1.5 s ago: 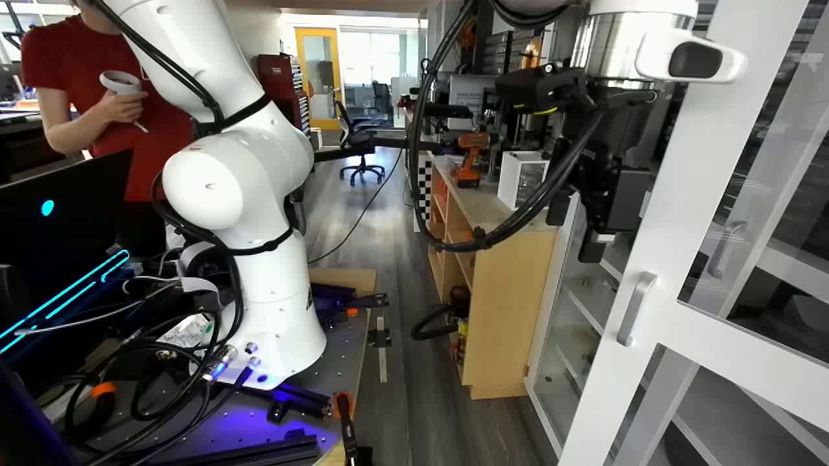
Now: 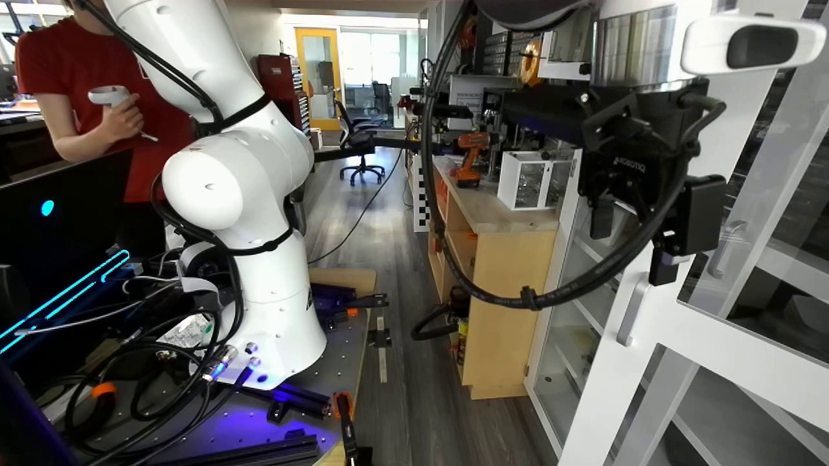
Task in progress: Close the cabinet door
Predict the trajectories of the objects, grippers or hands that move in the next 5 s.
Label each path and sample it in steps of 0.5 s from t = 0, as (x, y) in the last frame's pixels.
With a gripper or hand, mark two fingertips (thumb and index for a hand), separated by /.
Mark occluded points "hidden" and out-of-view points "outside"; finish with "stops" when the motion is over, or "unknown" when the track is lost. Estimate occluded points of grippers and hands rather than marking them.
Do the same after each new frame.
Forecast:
white VR controller: (113, 102) (119, 108) (122, 104) (84, 72) (87, 81) (90, 84) (89, 85) (87, 85) (89, 82) (124, 79) (153, 77)
operator's hand: (122, 97)/(137, 96) (130, 100)/(145, 98) (132, 97)/(147, 95) (97, 68)/(111, 67) (100, 75)/(114, 74) (99, 78)/(112, 77) (96, 79)/(109, 78) (94, 78)/(107, 77) (95, 77)/(108, 76) (128, 75)/(141, 73) (157, 73)/(170, 70)
gripper: (661, 281)/(603, 240) (653, 302)/(594, 254) (662, 304)/(595, 260) (659, 307)/(593, 264) (656, 309)/(591, 265) (652, 316)/(588, 273) (664, 305)/(597, 267) (654, 293)/(613, 271) (651, 289)/(639, 284) (654, 286)/(642, 281) (675, 273)/(663, 268)

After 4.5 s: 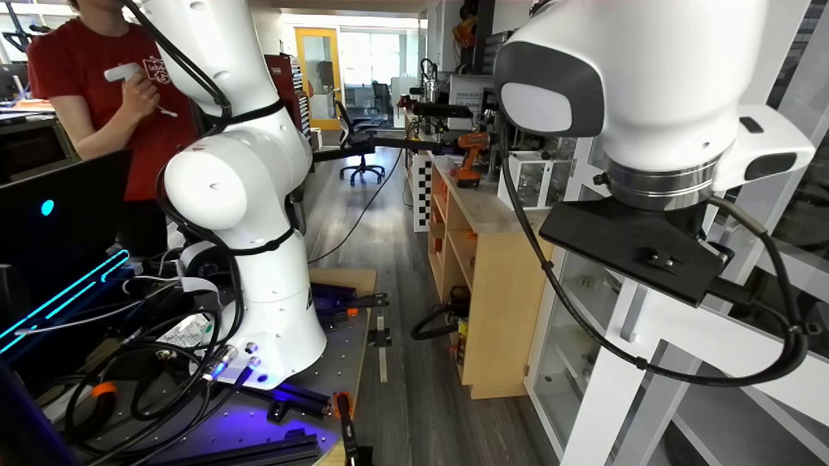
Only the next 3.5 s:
white glass-paneled cabinet door: (736, 283) (743, 286) (754, 292) (764, 302) (772, 312) stops
white VR controller: (127, 79) (155, 77) (179, 80) hidden hidden hidden (211, 61) (197, 59)
operator's hand: (131, 75)/(144, 73) (159, 74)/(172, 70) (181, 79)/(194, 75) outside outside outside (214, 58)/(229, 58) (198, 58)/(214, 60)
gripper: (655, 286)/(643, 280) (676, 272)/(665, 267) (706, 260)/(695, 255) (749, 251)/(738, 246) (784, 248)/(774, 243) (786, 248)/(772, 242) (788, 252)/(743, 236) (789, 260)/(727, 240)

